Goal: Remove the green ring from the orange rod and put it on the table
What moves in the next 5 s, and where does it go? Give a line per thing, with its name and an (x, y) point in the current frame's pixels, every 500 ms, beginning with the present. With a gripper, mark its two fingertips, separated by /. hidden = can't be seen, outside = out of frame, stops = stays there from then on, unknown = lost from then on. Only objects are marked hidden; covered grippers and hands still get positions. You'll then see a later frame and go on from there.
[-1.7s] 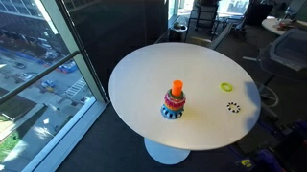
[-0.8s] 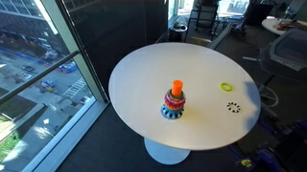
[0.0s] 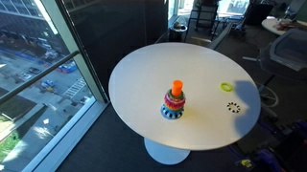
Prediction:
gripper: outside (295, 3)/(291, 10) (265, 12)/(263, 20) (236, 24)/(232, 34) (219, 30)/(212, 39) (219, 31)/(212, 39) (212, 40)/(204, 49) (196, 54)/(188, 65) (191, 67)/(184, 80) (182, 72)/(175, 85) (178, 75)/(171, 88)

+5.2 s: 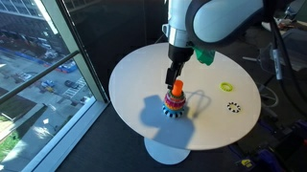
dark green ring: (176, 94) (176, 94) (176, 94) (176, 94) (177, 94) (176, 92) (179, 82) (182, 72) (187, 64) (199, 72) (211, 80)
gripper: (178, 75)/(171, 89) (179, 82)/(172, 96) (177, 85)/(170, 98) (178, 85)/(171, 98) (177, 88)/(172, 98) (176, 87)/(171, 96) (174, 77)/(168, 86) (175, 64)/(169, 73) (187, 59)/(181, 66) (203, 64)/(195, 69) (214, 76)/(206, 80)

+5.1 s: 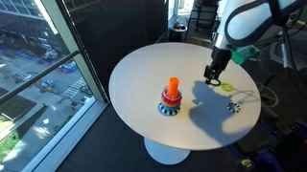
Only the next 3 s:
dark green ring: (214, 82) (214, 85) (214, 88) (209, 95) (208, 97) stops
gripper: (215, 79)/(208, 84) (215, 82)/(208, 87) (215, 85)/(209, 90) (216, 84)/(207, 92) (214, 85)/(204, 93) (219, 82)/(209, 89) (234, 68)/(223, 77)

